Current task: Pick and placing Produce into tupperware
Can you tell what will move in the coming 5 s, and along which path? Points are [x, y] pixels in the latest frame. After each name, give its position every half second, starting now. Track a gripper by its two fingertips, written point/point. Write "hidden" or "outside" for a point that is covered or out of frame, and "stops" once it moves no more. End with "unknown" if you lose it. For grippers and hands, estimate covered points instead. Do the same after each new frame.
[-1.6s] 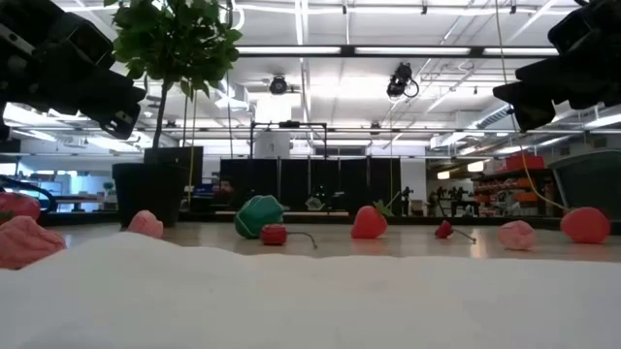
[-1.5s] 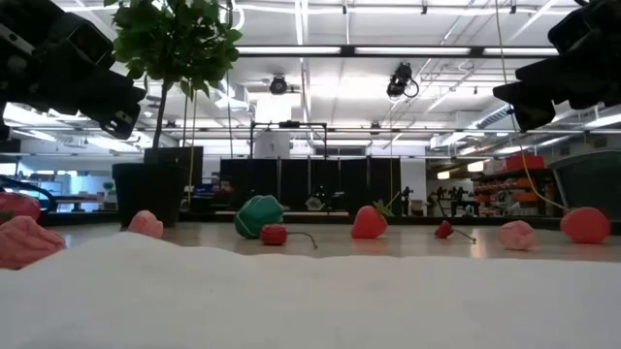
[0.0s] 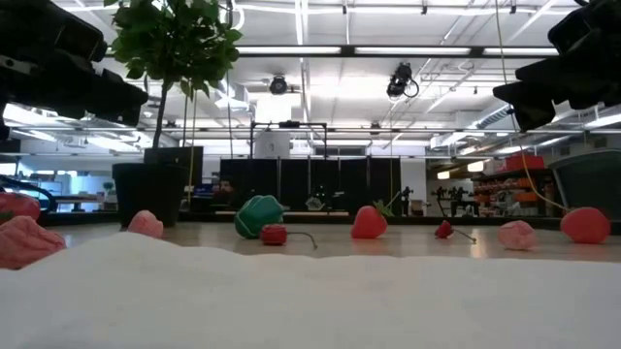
robot's left gripper: [145, 97]/[134, 92] [155, 33]/[148, 29] [172, 62]/[165, 54] [176, 71]/[162, 45] [171, 61]/[157, 29] [166, 19]/outside [78, 122]/[98, 112] [20, 151]/[45, 157] outside outside outside
robot's right gripper: [516, 74]/[493, 91] [516, 74]/[493, 91] [516, 74]/[493, 91] [516, 74]/[493, 91] [511, 45]/[489, 67] [511, 16]/[490, 39] stops

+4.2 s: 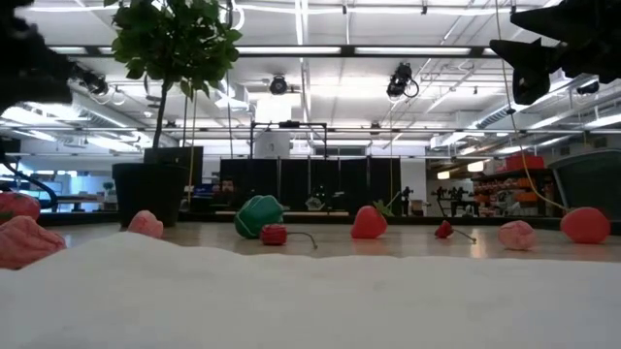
red dragon fruit: [11, 209] [11, 209] [11, 209] [11, 209] [11, 209] [11, 209] [18, 210] [68, 212] [112, 212] stops
robot's left gripper: outside outside outside outside outside outside outside [52, 225]/[54, 226] [70, 223]/[72, 226] [68, 228]/[73, 235] [76, 214]/[77, 220]

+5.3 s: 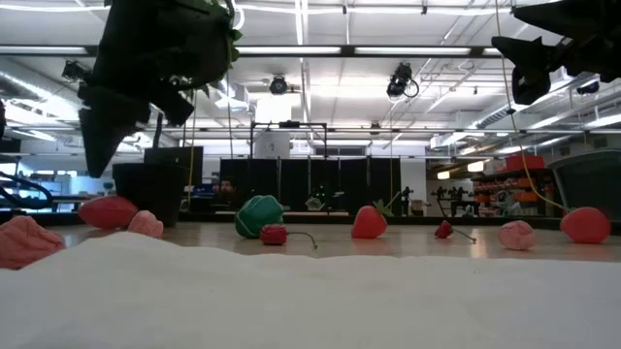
red dragon fruit: [109, 212] [109, 212] [111, 212] [115, 212] [159, 213] [192, 213] [206, 214] [210, 214] [207, 214] [205, 213] [195, 137]
robot's left gripper: [95, 170]/[97, 178] [78, 182]/[79, 198] [109, 189]/[109, 205] [92, 212]/[93, 228] [119, 214]/[120, 229] [160, 220]/[164, 231] [189, 209]/[193, 218] [219, 194]/[225, 199] [213, 208]/[222, 208] [212, 231]/[222, 233] [210, 159]/[217, 154]

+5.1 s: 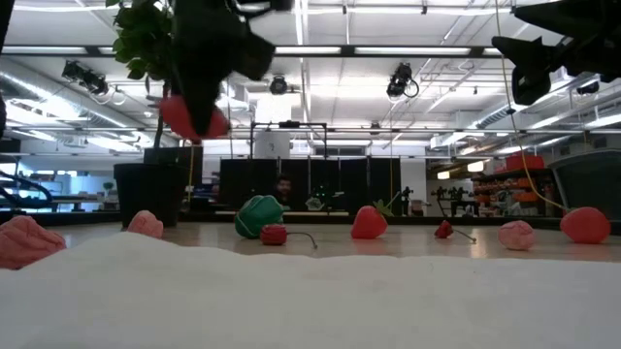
red dragon fruit: [193, 118] [6, 34] hidden hidden hidden hidden hidden hidden [6, 209] [15, 209] [15, 209]
clear plastic container: hidden hidden hidden hidden hidden hidden hidden [19, 197] [54, 213] [66, 214] [66, 214]
pink crumpled ball: [24, 243] [24, 243] [24, 243] [24, 243] [24, 243] [24, 243] [24, 243] [47, 242] [82, 240] stops
robot's left gripper: [193, 142]/[199, 133] outside outside outside outside outside outside [2, 205]/[2, 205] [90, 187]/[90, 188] [102, 139]/[101, 140] [199, 15]/[201, 13]
robot's right gripper: [515, 11]/[492, 39] [514, 19]/[491, 48] [514, 19]/[491, 49] [514, 19]/[491, 49] [514, 19]/[491, 49] [514, 19]/[491, 49] [514, 16]/[491, 46] [514, 16]/[491, 46] [514, 16]/[491, 46] [516, 3]/[492, 32] outside/[463, 12]

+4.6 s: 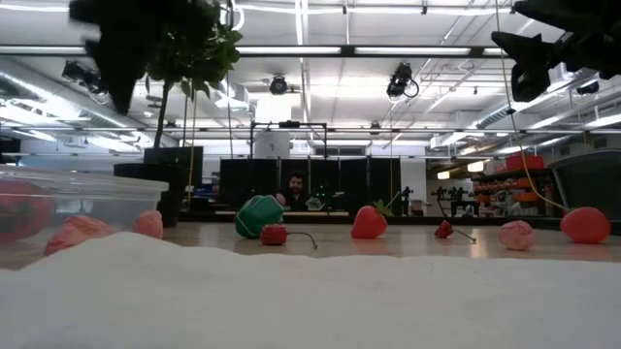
robot's left gripper: [125, 112]/[125, 112] [201, 14]/[204, 12] [207, 36]/[218, 34] [229, 32]/[242, 28] [229, 33]/[242, 29] [229, 33]/[241, 29] [229, 33]/[241, 29] [229, 33]/[240, 29] [229, 33]/[240, 30] [229, 33]/[240, 30] [224, 35]/[235, 32]
robot's right gripper: [515, 2]/[492, 31] [470, 19]/[453, 43] [475, 97]/[477, 107] [542, 169]/[557, 167] [553, 201]/[570, 198] [552, 210]/[569, 205] [554, 220]/[570, 216] [553, 220]/[556, 218] [542, 215]/[544, 214] [561, 199]/[572, 193] [565, 199]/[583, 195]

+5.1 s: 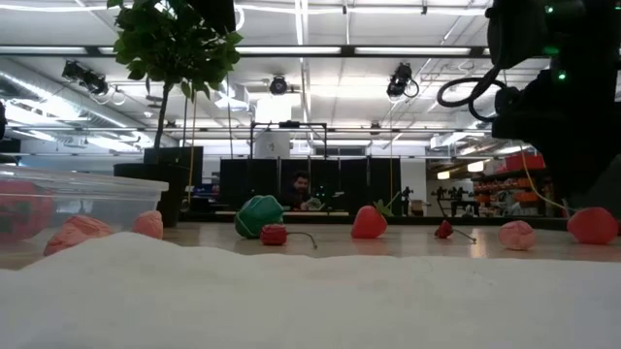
red strawberry: [593, 225] [589, 225] [596, 225] [602, 226] [598, 226] [554, 224] [438, 151] [283, 94] [161, 126] [84, 208] [92, 211]
robot's left gripper: [224, 35]/[234, 32] [224, 35]/[234, 32] [224, 35]/[235, 32] [224, 35]/[234, 32] [224, 35]/[234, 32] [224, 35]/[234, 32] [224, 35]/[235, 32] [226, 34]/[235, 34] [223, 40]/[234, 40] [223, 40]/[233, 40] [236, 31]/[245, 27]
robot's right gripper: [563, 198]/[581, 195] [571, 216]/[591, 213] [565, 216]/[585, 213] [567, 237]/[587, 231] [573, 238]/[589, 234] [553, 236]/[554, 236] [375, 129]/[375, 130] [263, 51]/[264, 51] [106, 66]/[106, 66] [70, 94]/[79, 98] [100, 63]/[117, 75]

